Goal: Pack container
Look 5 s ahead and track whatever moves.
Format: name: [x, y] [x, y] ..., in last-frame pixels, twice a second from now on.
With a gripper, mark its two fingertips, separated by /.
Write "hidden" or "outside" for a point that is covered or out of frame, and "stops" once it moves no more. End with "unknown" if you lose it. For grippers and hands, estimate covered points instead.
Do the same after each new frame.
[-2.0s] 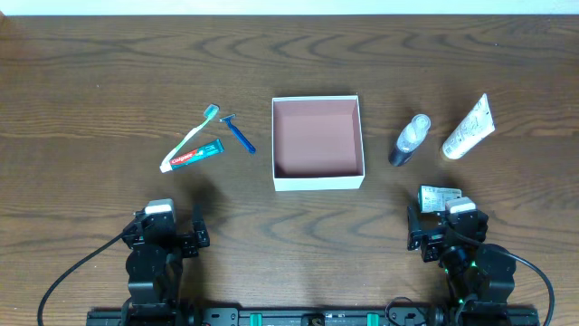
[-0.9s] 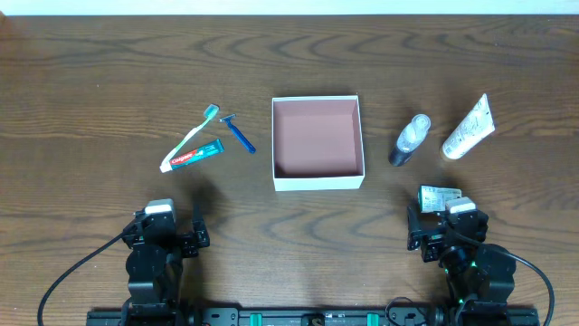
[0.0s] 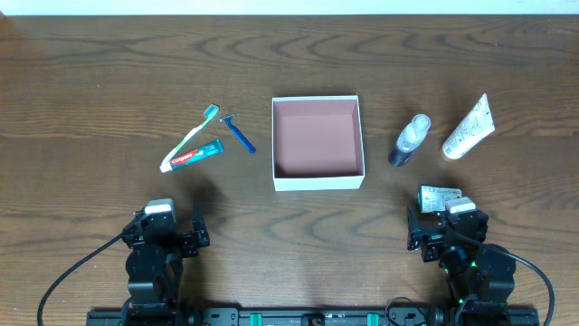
clear bottle with dark liquid: [410, 139] [410, 139] [410, 139] [410, 139] [410, 139] [410, 139] [410, 139] [410, 139] [410, 139] [408, 139] [392, 133]
robot's right gripper: [410, 209]/[456, 200] [407, 208]/[451, 202] [404, 208]/[446, 204] [417, 174]/[462, 176] [388, 133]/[429, 134] [402, 125]/[440, 135] [401, 128]/[433, 137] [405, 126]/[429, 134] [403, 127]/[426, 133] [407, 127]/[425, 132] [389, 114]/[408, 115]

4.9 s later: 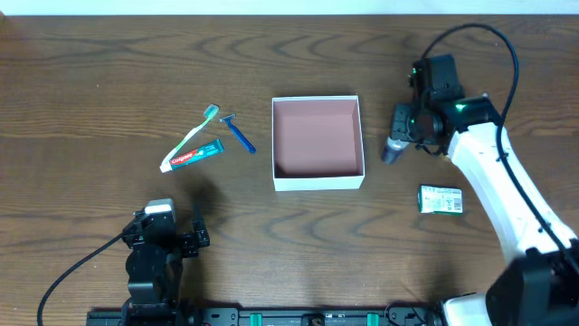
clear bottle with dark liquid: [400, 138] [360, 113] [316, 124] [296, 130] stops
white lotion tube: [470, 129] hidden [470, 129] [470, 129] [470, 129] [470, 129] [470, 129] [470, 129] [468, 129] [466, 129] [414, 97]
robot's right gripper: [396, 122]/[414, 124] [355, 86]/[376, 83] [301, 116]/[318, 112] [287, 117]/[306, 114] [280, 124]/[322, 114] [377, 108]/[435, 107] [460, 90]/[513, 102] [467, 101]/[496, 109] [476, 112]/[488, 115] [481, 113]/[481, 113] [432, 82]/[432, 82]

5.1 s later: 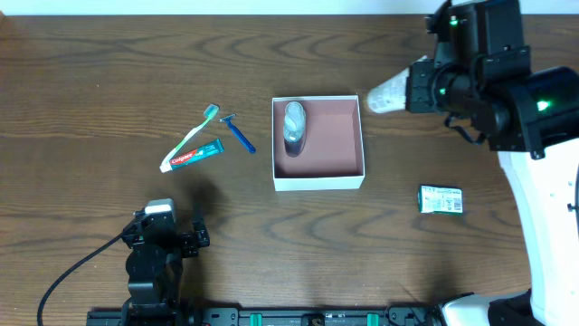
white lotion tube: [401, 90] [352, 117] [339, 113] [327, 114] stops
robot's right gripper: [419, 77]/[419, 77] [364, 96]/[364, 96] [343, 93]/[343, 93] [325, 90]/[350, 87] [349, 89]/[398, 86] [404, 137]/[455, 143] [401, 193]/[448, 200] [413, 193]/[449, 222] [433, 180]/[451, 219] [435, 178]/[450, 218] [436, 182]/[447, 213]

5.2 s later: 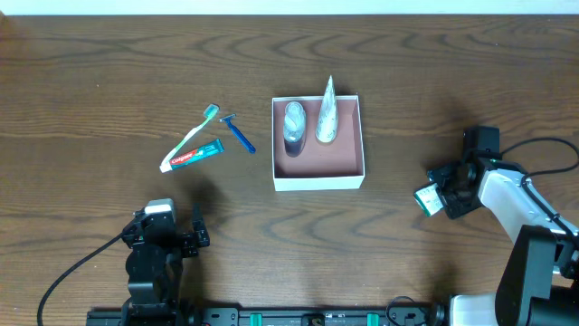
small green and white soap box: [437, 195] [434, 191] [412, 160] [379, 144] [347, 151] [342, 156] stops
robot's left gripper: [147, 208]/[194, 203] [147, 208]/[194, 203] [147, 208]/[194, 203] [147, 208]/[194, 203] [147, 208]/[194, 203] [147, 208]/[194, 203] [147, 208]/[194, 203] [146, 205]/[194, 200] [156, 206]/[202, 203] [148, 138]/[197, 134] [164, 123]/[209, 127]
robot's right gripper: [436, 182]/[447, 206] [431, 185]/[447, 200] [409, 144]/[429, 153] [346, 135]/[369, 139] [339, 139]/[360, 145] [333, 142]/[359, 150] [340, 143]/[370, 154] [429, 114]/[469, 141] [470, 123]/[507, 156] stops

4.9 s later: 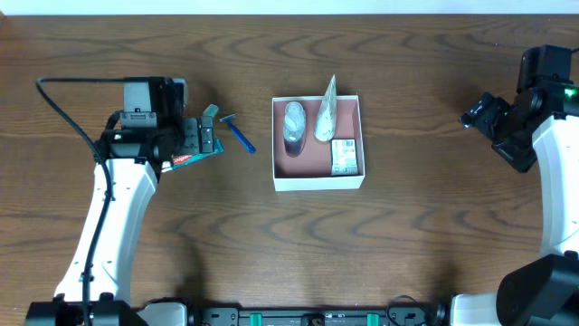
green and white toothbrush: [190, 135] [190, 135] [190, 135] [191, 135] [191, 135] [192, 135] [194, 134] [192, 128] [208, 126] [261, 148] [307, 161]
Colgate toothpaste tube: [193, 156] [193, 156] [193, 156] [193, 161] [193, 162] [205, 170] [221, 180] [234, 189] [239, 194] stops
robot's left gripper: [163, 130]/[209, 130] [167, 111]/[203, 126] [173, 122]/[202, 137] [181, 126]/[204, 140] [186, 130]/[199, 138] [182, 136]/[195, 140] [184, 140]/[191, 142] [191, 140]/[192, 140] [204, 125]/[205, 125] [252, 156]/[253, 156] [300, 162]/[300, 163]

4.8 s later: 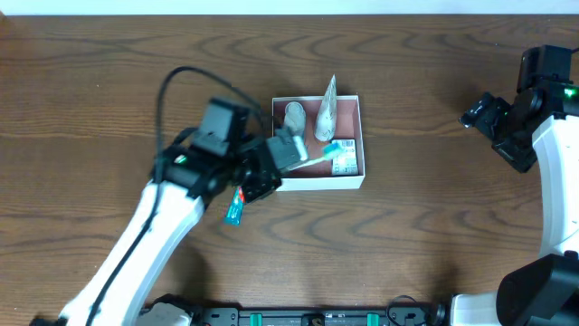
green and white toothbrush: [298, 165] [321, 155] [315, 174] [315, 174] [315, 174] [315, 174] [315, 174] [315, 174] [315, 174] hidden hidden
Colgate toothpaste tube: [239, 194] [239, 194] [239, 194] [239, 194] [239, 194] [239, 194] [238, 193] [231, 188] [226, 185] hidden hidden
robot's left gripper: [286, 169]/[286, 170] [315, 155]/[315, 156] [303, 138]/[308, 153] [210, 144]/[238, 153] [220, 177]/[242, 183] [236, 172]/[256, 180] [240, 178]/[254, 184] [236, 191]/[242, 194] [231, 152]/[237, 154] [308, 169]/[309, 171] [332, 147]/[333, 158]

